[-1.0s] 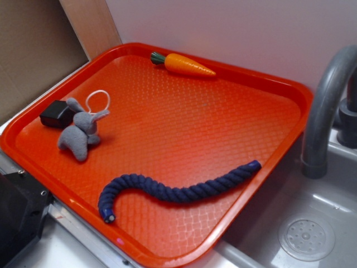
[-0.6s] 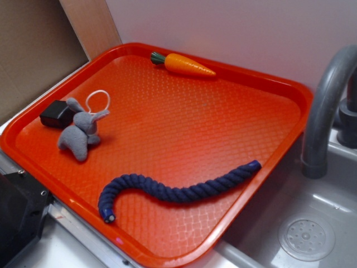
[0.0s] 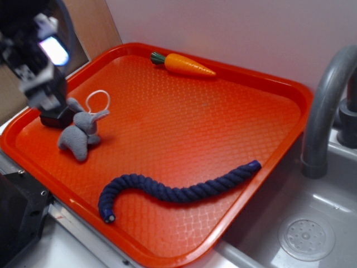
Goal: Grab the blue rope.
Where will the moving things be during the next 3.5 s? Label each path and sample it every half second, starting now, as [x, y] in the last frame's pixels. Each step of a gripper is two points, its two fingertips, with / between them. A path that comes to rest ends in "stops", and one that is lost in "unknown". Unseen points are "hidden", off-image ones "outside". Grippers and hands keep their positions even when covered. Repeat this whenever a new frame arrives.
blue rope: [169, 193] [169, 193] [169, 193] [169, 193] [169, 191] [163, 177] [136, 125] [106, 47]
robot's right gripper: [68, 56]/[67, 90] [131, 112]/[122, 152] [149, 146]/[138, 187] [157, 168]/[144, 209] [157, 176]/[146, 206] [152, 179]/[145, 199] [120, 115]/[121, 133] [85, 11]/[101, 23]

